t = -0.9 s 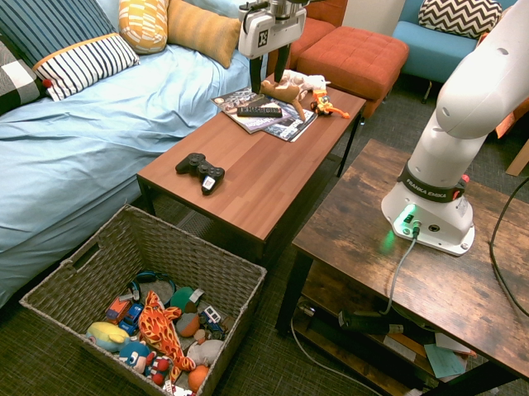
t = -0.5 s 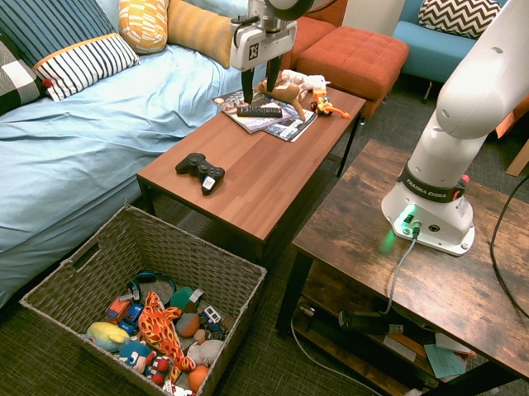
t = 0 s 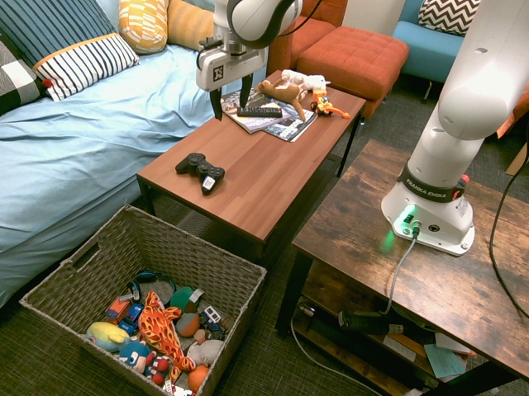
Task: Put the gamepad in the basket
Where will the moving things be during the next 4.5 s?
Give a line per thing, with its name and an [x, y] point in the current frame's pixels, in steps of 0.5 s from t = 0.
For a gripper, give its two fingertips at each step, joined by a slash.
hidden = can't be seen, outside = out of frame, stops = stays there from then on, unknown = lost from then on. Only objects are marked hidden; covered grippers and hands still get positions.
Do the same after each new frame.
black gamepad: [201, 171] [201, 171] [201, 171] [201, 171] [201, 171] [200, 171] [192, 158] [158, 181] [142, 232] [141, 271]
robot gripper: [219, 119]/[242, 107] [192, 152]/[216, 139] [186, 168]/[212, 157] [187, 175]/[212, 163] [188, 177]/[210, 164] [190, 176]/[206, 166] [181, 164]/[198, 155] [147, 187]/[165, 176] [131, 238]/[148, 224] [129, 276]/[146, 261]

